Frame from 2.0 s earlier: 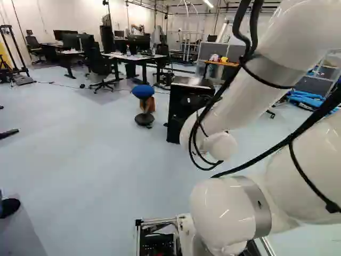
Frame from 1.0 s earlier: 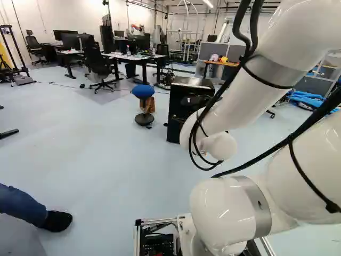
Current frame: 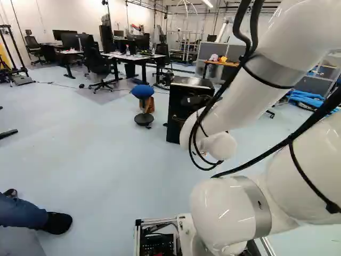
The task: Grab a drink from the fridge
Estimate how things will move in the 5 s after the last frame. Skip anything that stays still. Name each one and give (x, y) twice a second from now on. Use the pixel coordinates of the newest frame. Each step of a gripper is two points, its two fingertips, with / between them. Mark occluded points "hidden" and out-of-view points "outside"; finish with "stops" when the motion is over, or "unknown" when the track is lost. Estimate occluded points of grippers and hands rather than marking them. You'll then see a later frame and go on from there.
black mini-fridge door: (189, 117) (189, 118) (190, 120) (190, 122) (191, 124) (194, 127) (197, 130) (199, 133) (195, 134) (191, 135) (189, 138)

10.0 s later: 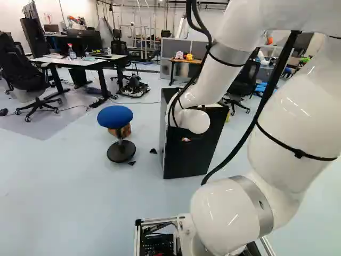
robot's right gripper: (170, 112)/(191, 116) (167, 113)/(188, 118) (163, 114)/(184, 120) (160, 117)/(181, 123) (158, 118)/(178, 124) (156, 118)/(177, 124) (159, 116)/(178, 122) (161, 113)/(180, 119) (161, 111)/(180, 118) (162, 111)/(181, 118) (164, 110)/(182, 117)

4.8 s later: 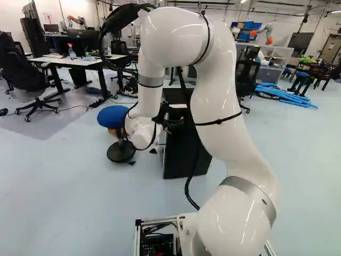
black mini-fridge door: (192, 142) (192, 142) (192, 142) (192, 142) (193, 143) (194, 147) (195, 151) (198, 156) (204, 161) (209, 163) (214, 165)
robot's right gripper: (164, 110)/(182, 117) (166, 110)/(184, 117) (168, 109)/(186, 117) (169, 110)/(187, 118) (172, 112)/(190, 120) (173, 116)/(192, 124) (177, 121)/(198, 130) (183, 127)/(206, 136) (193, 135)/(219, 145) (207, 139)/(234, 151) (211, 139)/(238, 153)

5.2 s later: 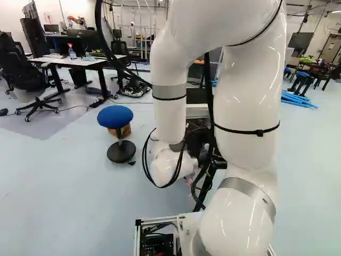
black mini-fridge door: (216, 165) (221, 166) (226, 166) (231, 166) (237, 165) (247, 160) (253, 156) (254, 154) stops
robot's right gripper: (214, 139)/(240, 155) (224, 142)/(247, 162) (234, 144)/(252, 169) (245, 147)/(255, 173) (254, 146)/(257, 171) (263, 143)/(261, 166) (271, 141)/(264, 162) (276, 138)/(268, 157) (276, 137)/(270, 157) (271, 130)/(276, 152) (261, 124)/(275, 145)

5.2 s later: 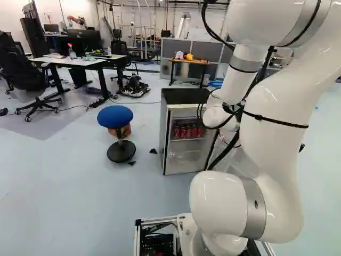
robot's right gripper: (256, 122)/(273, 142) (246, 118)/(267, 136) (235, 112)/(258, 126) (222, 109)/(245, 119) (209, 111)/(230, 117) (196, 115)/(216, 118) (187, 123)/(206, 124) (183, 130)/(201, 129) (182, 132)/(199, 132) (181, 135)/(198, 135) (180, 136)/(196, 135)

